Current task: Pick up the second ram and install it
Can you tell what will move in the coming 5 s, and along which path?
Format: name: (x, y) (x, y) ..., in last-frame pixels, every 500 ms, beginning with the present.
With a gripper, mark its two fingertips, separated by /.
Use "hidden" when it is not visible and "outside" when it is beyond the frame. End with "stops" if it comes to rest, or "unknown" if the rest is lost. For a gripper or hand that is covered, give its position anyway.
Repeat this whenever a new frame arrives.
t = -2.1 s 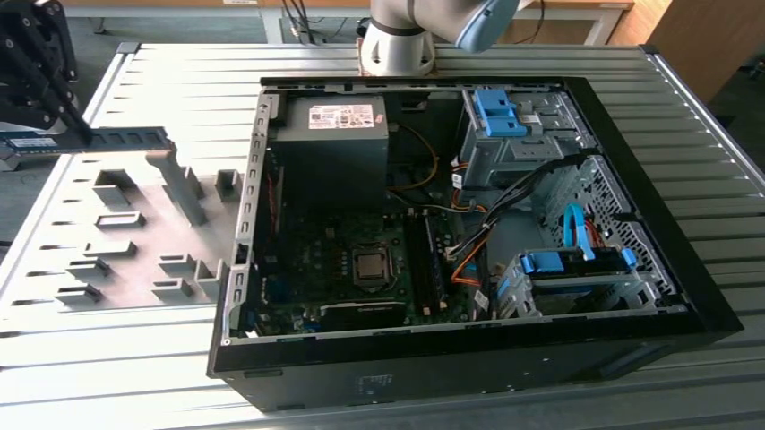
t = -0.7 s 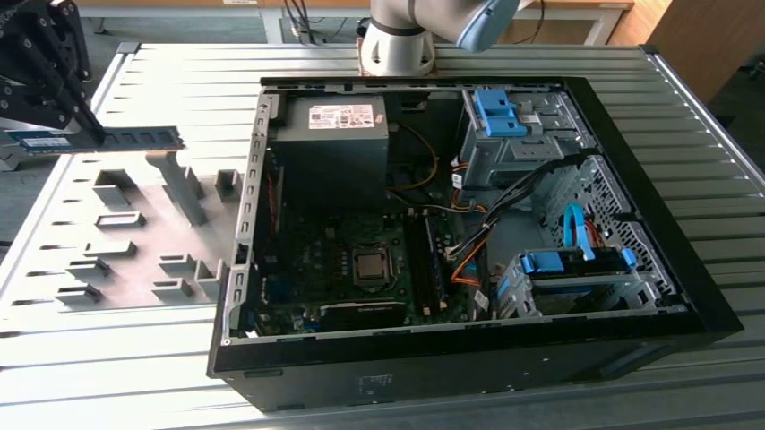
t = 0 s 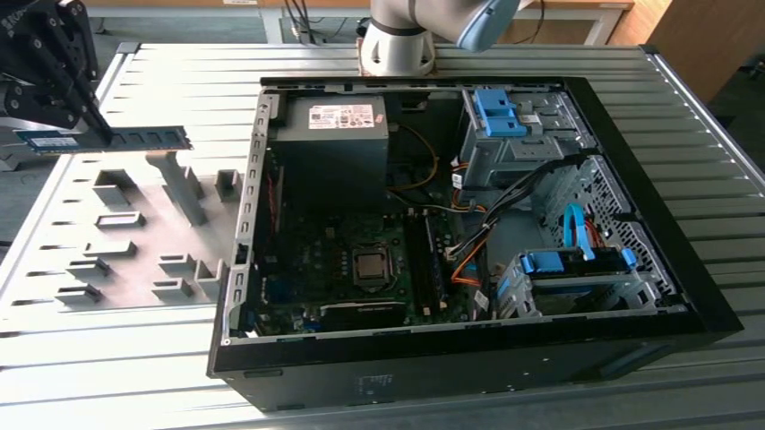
blue RAM module: (104, 140) (110, 140) (115, 140) (119, 140) (126, 139) (132, 139) (136, 139) (140, 139) (146, 139) (152, 139) (158, 139)
gripper: (103, 147)/(101, 150) (108, 147)/(107, 150) (113, 147)/(112, 150) (118, 147)/(117, 150) (123, 146)/(122, 150) (128, 146)/(127, 150) (133, 146)/(132, 150) (138, 146)/(137, 149) (143, 146)/(141, 149) (148, 146)/(147, 149) (155, 145)/(154, 149)

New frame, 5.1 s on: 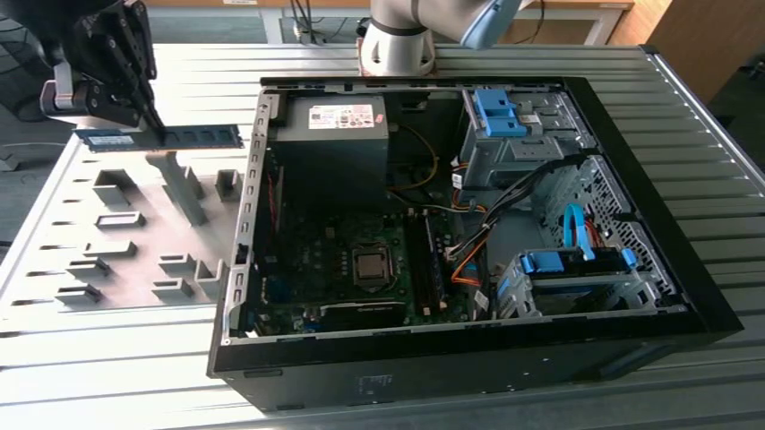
blue RAM module: (159, 139) (166, 138) (172, 137) (178, 137) (184, 137) (190, 137) (195, 137) (206, 137) (220, 136) (232, 136) (242, 136)
gripper: (156, 145)/(155, 149) (163, 145)/(161, 149) (168, 145)/(167, 149) (174, 145)/(173, 148) (180, 145)/(179, 148) (186, 144)/(185, 148) (191, 144)/(190, 148) (201, 144)/(200, 147) (216, 144)/(215, 147) (229, 143)/(228, 147) (237, 143)/(237, 146)

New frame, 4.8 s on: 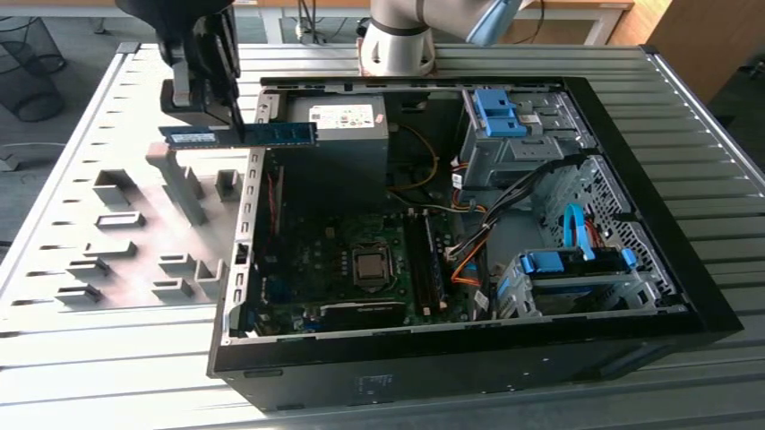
blue RAM module: (239, 136) (247, 136) (253, 135) (258, 135) (263, 135) (269, 135) (275, 135) (281, 135) (286, 135) (290, 135) (294, 134)
gripper: (234, 143)/(234, 146) (242, 143)/(241, 146) (248, 143)/(247, 146) (253, 143)/(252, 146) (257, 142)/(257, 146) (263, 142)/(263, 146) (269, 142)/(269, 145) (276, 142)/(275, 145) (281, 142)/(280, 145) (285, 141)/(284, 145) (289, 141)/(288, 145)

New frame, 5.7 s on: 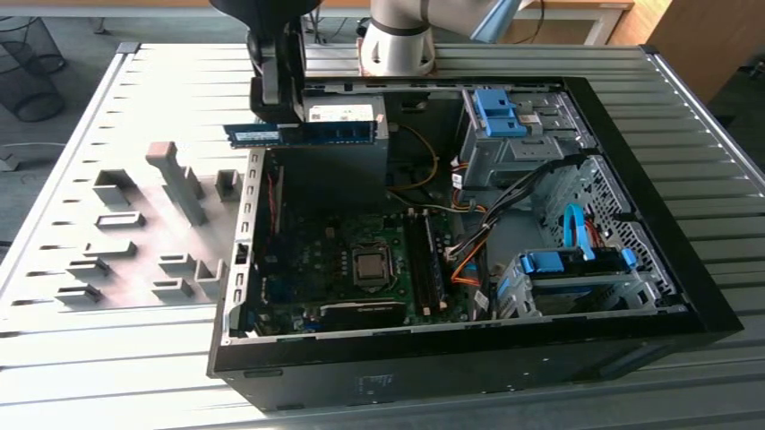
blue RAM module: (300, 134) (304, 134) (308, 134) (312, 134) (316, 134) (322, 134) (328, 134) (338, 134) (348, 133) (360, 133) (372, 133)
gripper: (294, 141)/(294, 145) (298, 141)/(298, 144) (302, 141)/(302, 144) (306, 141)/(306, 144) (310, 141)/(310, 144) (315, 141)/(315, 144) (323, 140)/(322, 144) (333, 140)/(333, 143) (343, 140)/(343, 143) (354, 139)/(354, 143) (364, 139)/(364, 142)

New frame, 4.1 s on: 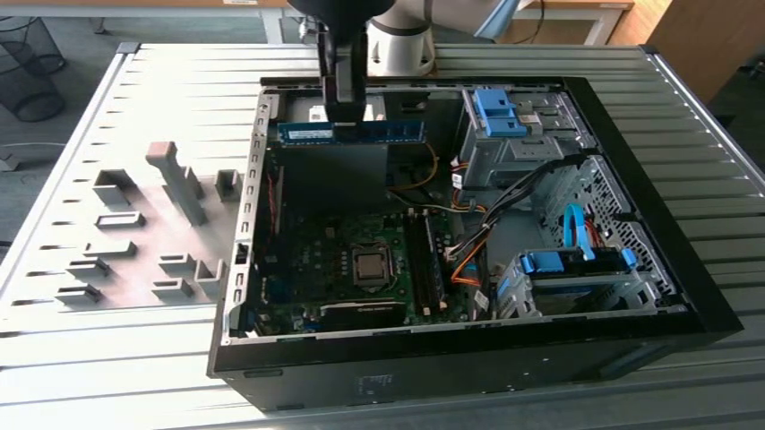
blue RAM module: (350, 133) (362, 133) (374, 133) (386, 133) (388, 133) (389, 133) (391, 133) (391, 133) (392, 135) stops
gripper: (345, 140)/(345, 143) (356, 139)/(356, 142) (366, 139)/(367, 142) (377, 139)/(377, 142) (383, 138)/(383, 142) (383, 138)/(383, 142) (383, 138)/(383, 142) (384, 139)/(384, 142) (384, 141)/(384, 144) stops

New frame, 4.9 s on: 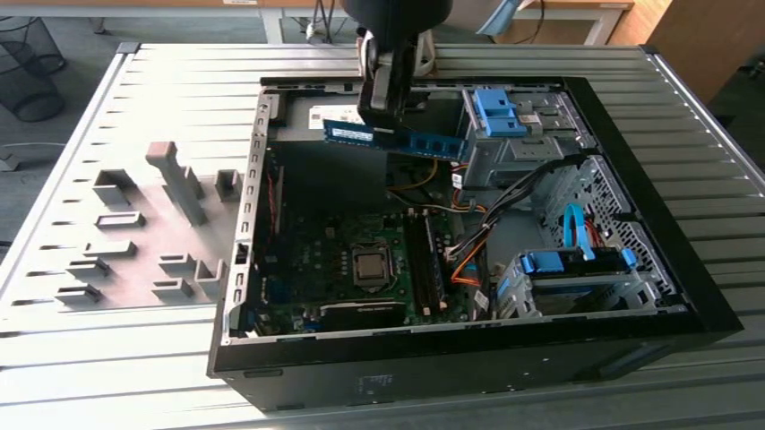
blue RAM module: (393, 140) (394, 142) (394, 145) (395, 148) (396, 149) (396, 149) (396, 150) (396, 152) (395, 154) stops
gripper: (385, 145)/(384, 148) (385, 148)/(384, 151) (385, 150)/(384, 153) (386, 151)/(384, 154) (386, 152)/(384, 155) (386, 152)/(384, 155) (386, 152)/(384, 155) (386, 153)/(384, 156) (386, 156)/(384, 158) (386, 159)/(384, 161) (387, 162)/(384, 164)

